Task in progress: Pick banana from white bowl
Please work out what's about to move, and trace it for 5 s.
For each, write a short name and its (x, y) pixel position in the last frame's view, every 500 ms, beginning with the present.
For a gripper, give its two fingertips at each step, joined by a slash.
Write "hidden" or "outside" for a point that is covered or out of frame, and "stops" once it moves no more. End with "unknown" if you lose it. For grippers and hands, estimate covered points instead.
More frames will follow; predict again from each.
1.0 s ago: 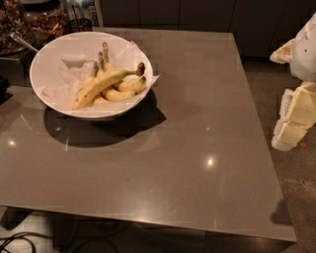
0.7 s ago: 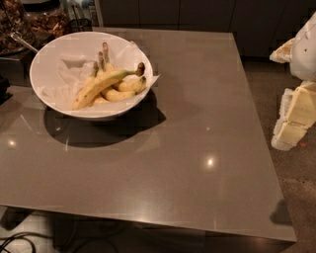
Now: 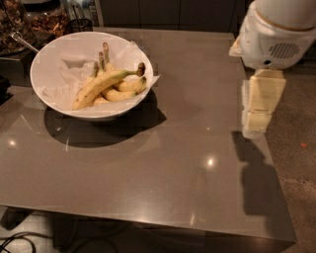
robot gripper: (252, 135)/(232, 54) (235, 124)/(213, 45) (217, 113)/(195, 37) (192, 93)/(169, 26) (170, 81)/(148, 18) (157, 82)/(135, 25) (141, 83)/(118, 36) (128, 84)/(109, 46) (116, 85)/(100, 57) (110, 81)/(103, 67) (111, 82)/(104, 68)

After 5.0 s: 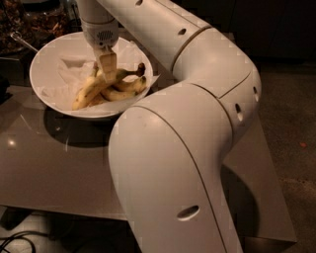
yellow banana with dark stem: (104, 84) (104, 83) (103, 83) (104, 84) (107, 82) (112, 79) (118, 78) (117, 74) (116, 62) (111, 53) (109, 52)
robot gripper: (111, 82)/(104, 68) (112, 83)/(105, 70) (113, 84)/(106, 70) (113, 85)/(106, 71) (116, 82)/(109, 68) (121, 78)/(114, 64) (128, 77)/(123, 62) (126, 72)/(121, 57) (125, 60)/(120, 45) (122, 50)/(118, 35) (122, 49)/(118, 34)

